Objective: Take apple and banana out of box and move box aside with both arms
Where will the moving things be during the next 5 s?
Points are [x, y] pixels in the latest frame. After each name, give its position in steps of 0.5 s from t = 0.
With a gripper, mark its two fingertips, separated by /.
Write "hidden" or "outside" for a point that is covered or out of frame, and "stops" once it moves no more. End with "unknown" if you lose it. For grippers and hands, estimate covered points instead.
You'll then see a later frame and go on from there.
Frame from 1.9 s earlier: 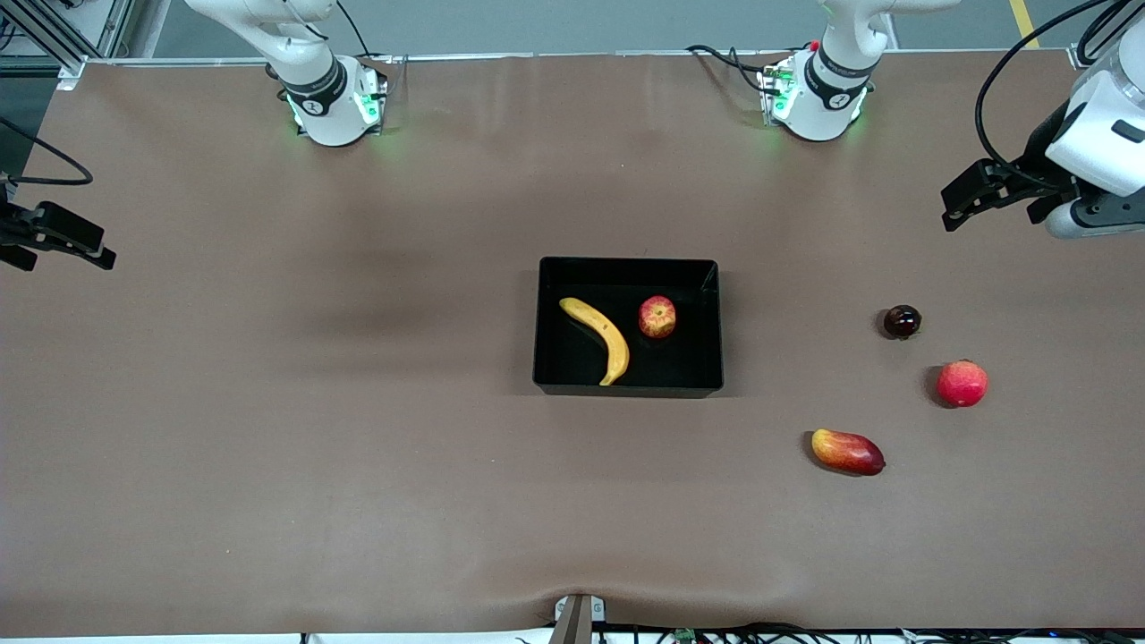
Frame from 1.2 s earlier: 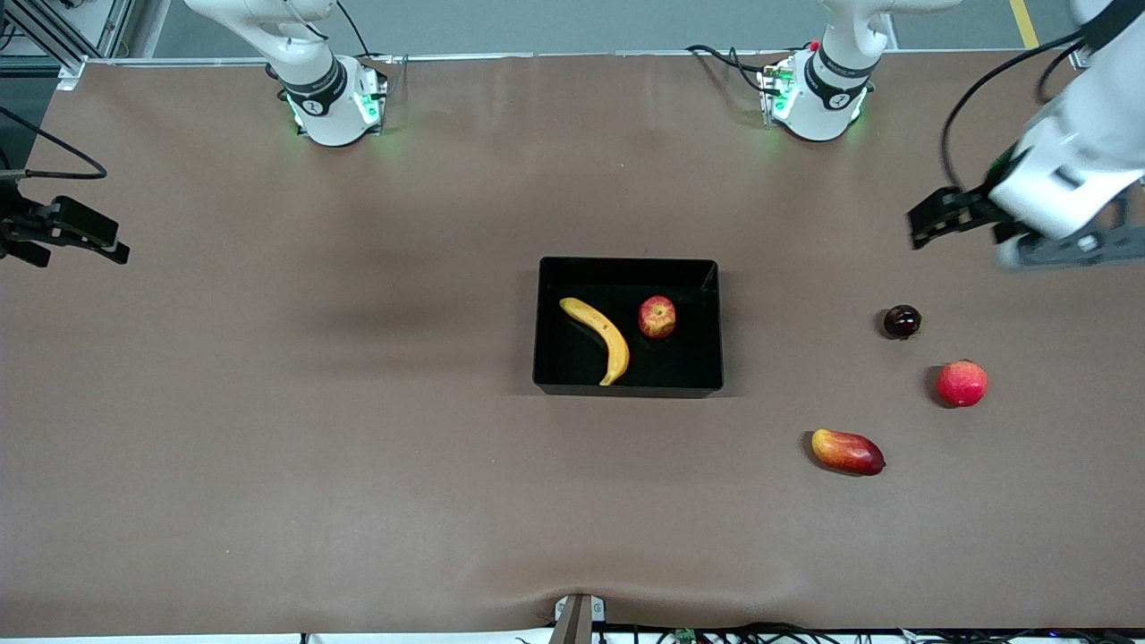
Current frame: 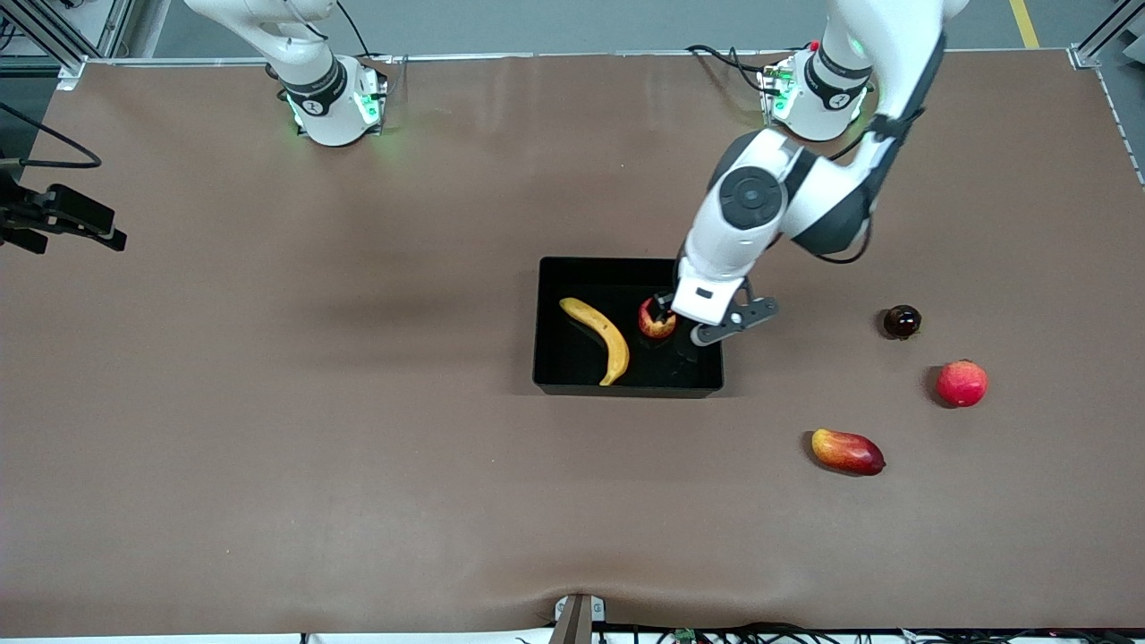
red-yellow apple: [657, 317] [657, 317] [657, 317] [665, 324] [736, 342] [843, 367] [874, 382] stops
robot's left gripper: [662, 319]/[708, 299] [646, 325]/[685, 301] [645, 328]/[678, 307] [644, 341]/[673, 322] [739, 357]/[775, 340] [856, 384]/[891, 370] [860, 396]/[892, 382] [861, 405]/[907, 385] [773, 372]/[824, 355] [631, 336]/[682, 326] [577, 345]/[623, 339]

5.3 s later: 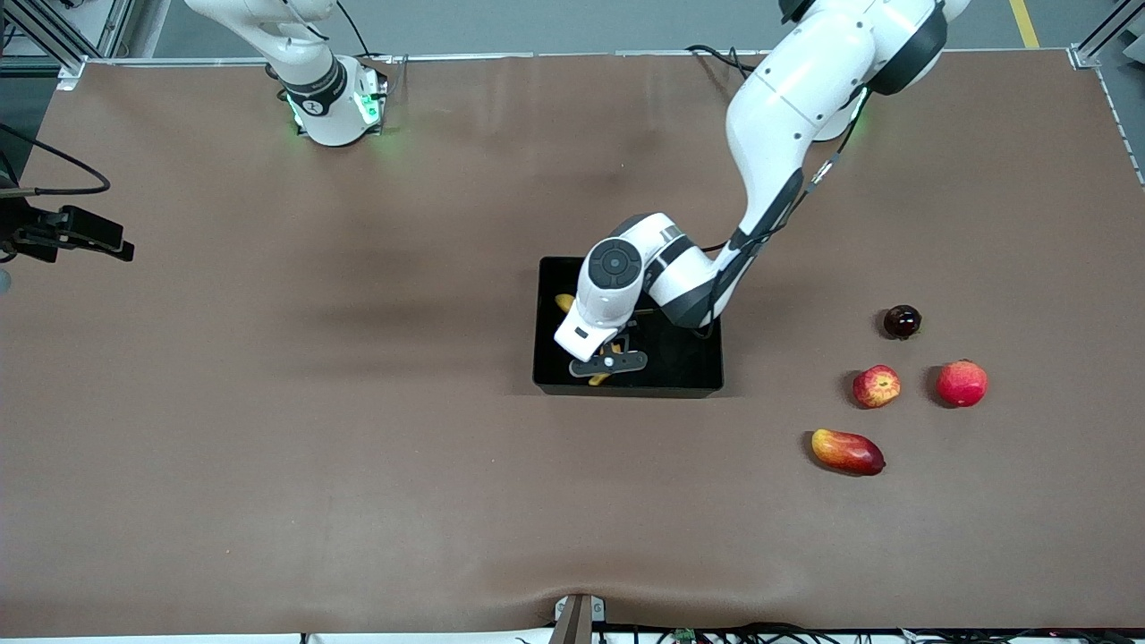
yellow banana: [594, 336] [584, 339] [591, 337] [655, 351] [802, 384] [884, 414] [924, 438] [909, 436] stops
black box: [628, 327] [627, 328] [627, 330] [628, 331] [628, 331] [628, 331] [628, 331] [623, 334] [584, 352] [489, 357] [365, 359]
robot's left gripper: [570, 347]/[615, 342] [573, 352]/[598, 349] [587, 352]/[607, 350] [654, 365]/[676, 361] [812, 411]/[836, 411] [918, 444]/[943, 449] [918, 459]/[940, 468] [905, 455]/[925, 464] [906, 459]/[934, 467] [928, 469]/[987, 484] [973, 428]/[1045, 441]
robot's right gripper: [58, 255]/[129, 254] [58, 255]/[129, 254] [70, 258]/[139, 252] [209, 246]/[276, 242] [341, 273]/[399, 271] [454, 293]/[505, 294] [507, 316]/[551, 318] [529, 329]/[541, 330] [499, 324]/[501, 324] [407, 322]/[410, 323] [275, 336]/[278, 337]

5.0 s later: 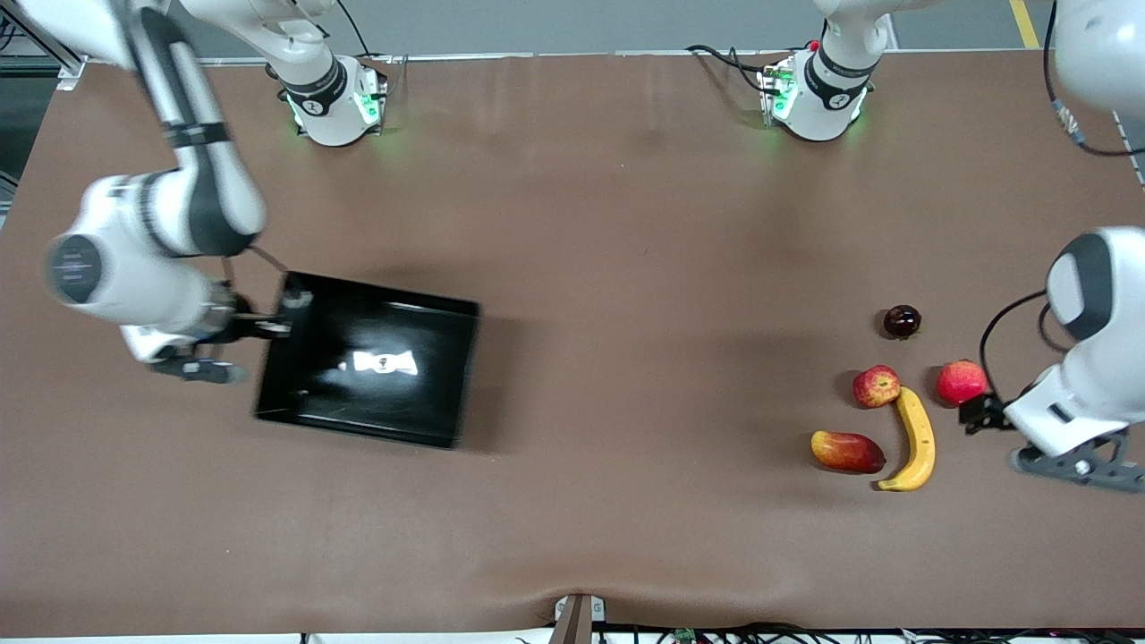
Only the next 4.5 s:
black box: [369, 360] [289, 348] [255, 343] stops
robot's left gripper: [971, 431]/[1042, 444] [1005, 358]/[1086, 362] [1026, 291]/[1116, 294] [984, 232]/[1066, 232] [982, 212]/[1060, 209] [980, 212]/[1058, 209] [977, 207]/[1054, 204] [967, 202]/[1044, 199] [961, 201]/[1038, 197] [969, 198]/[1047, 194]
robot's right gripper: [283, 336]/[286, 336] [175, 326]/[177, 326] [176, 332]/[178, 332] [153, 341]/[178, 339] [91, 360]/[139, 342] [141, 326]/[198, 325] [100, 240]/[173, 241] [87, 234]/[158, 228] [68, 228]/[140, 225] [64, 224]/[137, 221]

